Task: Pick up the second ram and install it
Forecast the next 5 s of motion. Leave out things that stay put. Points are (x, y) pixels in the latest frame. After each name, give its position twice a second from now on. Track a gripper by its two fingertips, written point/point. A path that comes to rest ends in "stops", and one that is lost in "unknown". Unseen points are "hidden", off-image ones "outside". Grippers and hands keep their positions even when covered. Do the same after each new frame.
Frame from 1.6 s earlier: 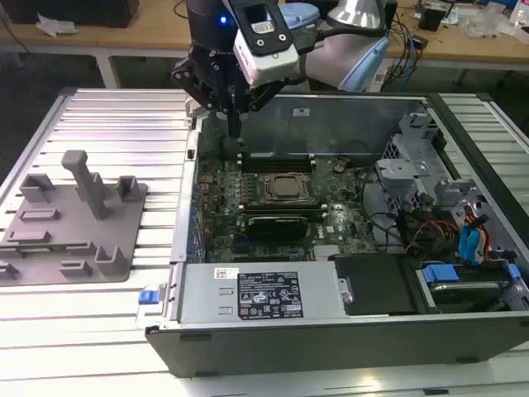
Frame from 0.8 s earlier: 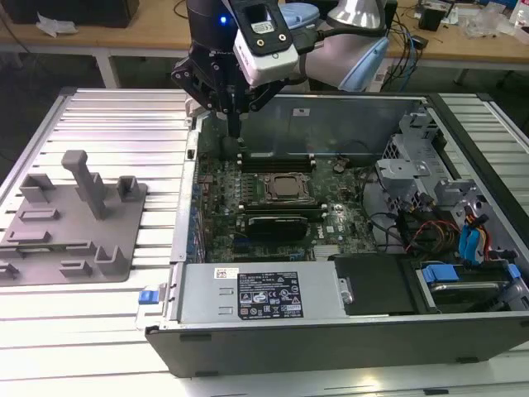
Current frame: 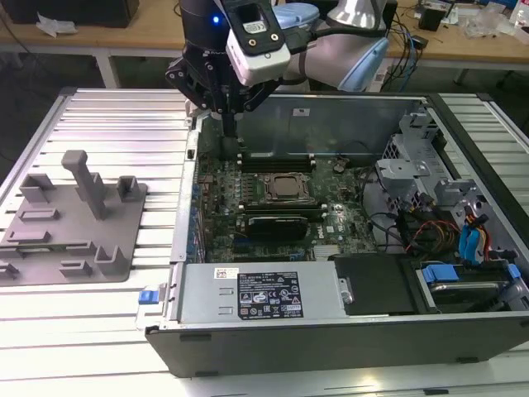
gripper: (226, 147)/(226, 147) (223, 147)/(223, 147) (218, 147)/(218, 147) (208, 147)/(208, 147) (193, 147)/(193, 147) (177, 147)/(177, 147) (163, 147)/(163, 147) (148, 147)/(148, 147) (129, 147)/(129, 147) (112, 147)/(112, 147) (92, 147)/(92, 147)

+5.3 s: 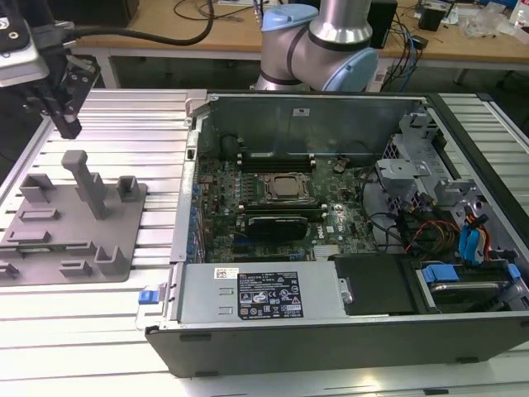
gripper: (80, 147)/(80, 147) (58, 147)/(58, 147) (35, 148)/(35, 148) (21, 151)/(21, 151) (15, 166)/(15, 166) (10, 180)/(10, 180) (10, 189)/(10, 189) (11, 196)/(11, 196) stops

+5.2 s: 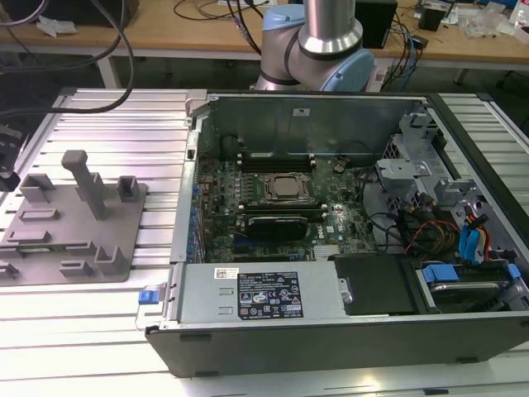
gripper: (11, 196)/(11, 196) (8, 199)/(8, 199) (8, 200)/(8, 200) (8, 201)/(8, 201) (8, 201)/(8, 201) (8, 202)/(8, 202) (8, 203)/(8, 203) (8, 204)/(8, 204) (8, 205)/(8, 205) stops

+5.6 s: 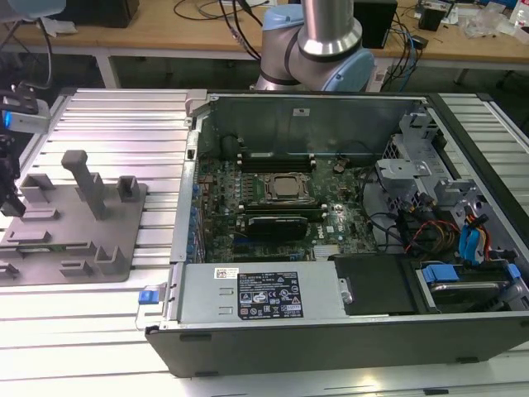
gripper: (14, 218)/(14, 218) (19, 226)/(19, 226) (21, 233)/(21, 233) (22, 239)/(22, 239) (25, 241)/(25, 241) (26, 245)/(26, 245) (27, 246)/(27, 246) (29, 242)/(25, 252) (31, 241)/(26, 256) (35, 247)/(30, 261) (36, 247)/(32, 261)

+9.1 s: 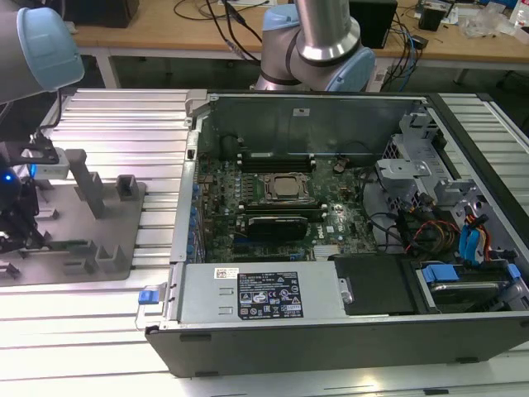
green RAM stick: (43, 246) (38, 241) (31, 231) (21, 218) (14, 208) (7, 198) (3, 188) (1, 178) (0, 170) (0, 165) (0, 160)
gripper: (34, 252)/(34, 252) (31, 249)/(31, 249) (24, 240)/(24, 240) (14, 227)/(14, 227) (8, 220)/(8, 220) (1, 212)/(1, 212) outside outside outside outside outside

